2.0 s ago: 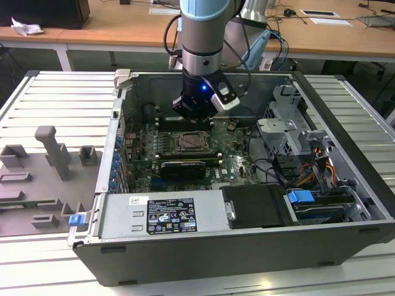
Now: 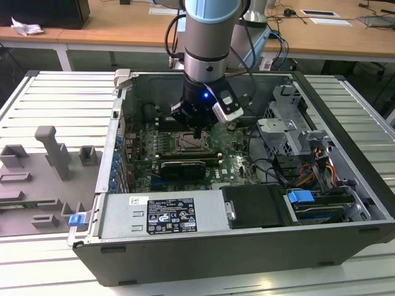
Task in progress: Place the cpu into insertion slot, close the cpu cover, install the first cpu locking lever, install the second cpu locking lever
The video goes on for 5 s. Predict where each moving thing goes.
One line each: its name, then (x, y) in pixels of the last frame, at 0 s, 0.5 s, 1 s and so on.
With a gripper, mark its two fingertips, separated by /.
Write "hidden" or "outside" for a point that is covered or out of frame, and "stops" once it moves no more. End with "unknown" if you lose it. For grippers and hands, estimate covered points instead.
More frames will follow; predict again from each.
gripper: (197, 139)/(197, 140) (196, 147)/(196, 147) (188, 149)/(187, 149) (187, 152)/(186, 152) (184, 151)/(183, 151) (180, 152)/(180, 152) (178, 154)/(178, 154) (176, 156)/(175, 156) stops

